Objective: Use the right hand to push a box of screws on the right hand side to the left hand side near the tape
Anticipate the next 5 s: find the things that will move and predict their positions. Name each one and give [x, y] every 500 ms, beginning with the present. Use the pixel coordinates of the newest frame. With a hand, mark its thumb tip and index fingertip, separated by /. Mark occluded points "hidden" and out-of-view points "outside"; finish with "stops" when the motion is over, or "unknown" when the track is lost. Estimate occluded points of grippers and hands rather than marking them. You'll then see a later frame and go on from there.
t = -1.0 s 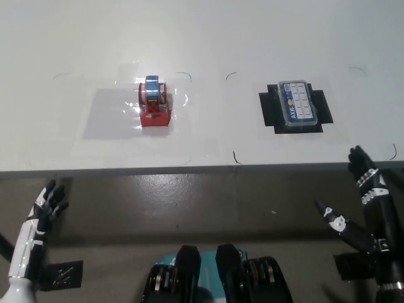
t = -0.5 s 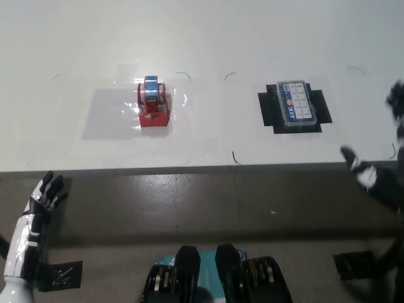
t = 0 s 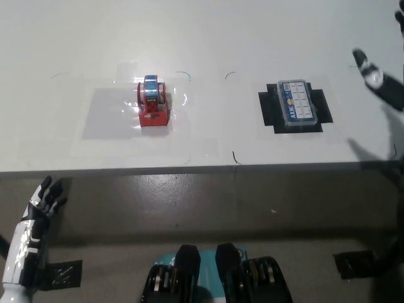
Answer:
clear plastic box of screws: [297, 103] [297, 103] [297, 103] [297, 103] [297, 103] [297, 103] [277, 105] [246, 109] [213, 116] [192, 121] [182, 121]
left robot hand: [40, 214]/[50, 177] [42, 218]/[51, 180] [42, 218]/[51, 179] [31, 222]/[50, 177] [28, 220]/[49, 173] [26, 217]/[47, 166] [20, 220]/[43, 164] [16, 221]/[41, 162] [13, 220]/[39, 159] [8, 222]/[35, 156] [6, 219]/[33, 154]
right robot hand: [355, 51]/[402, 1] [332, 8]/[373, 0] [310, 33]/[348, 3] [299, 69]/[331, 47] [295, 88]/[328, 68] [291, 86]/[324, 68] [265, 86]/[297, 70] [232, 89]/[263, 74] [198, 95]/[230, 78] [184, 90]/[213, 82] [200, 73]/[218, 90]

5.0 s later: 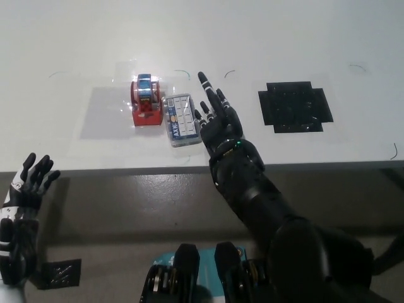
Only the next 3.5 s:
left robot hand: [6, 219]/[33, 154] [6, 214]/[33, 148] [6, 212]/[32, 147] [8, 210]/[34, 149] [16, 196]/[40, 143] [24, 203]/[46, 158] [42, 256]/[52, 224] [49, 270]/[59, 240]
right robot hand: [200, 73]/[218, 90] [202, 73]/[213, 92] [220, 44]/[249, 46] [291, 64]/[336, 49] [340, 161]/[385, 120] [322, 260]/[359, 206] [314, 294]/[347, 238] [313, 294]/[345, 240]

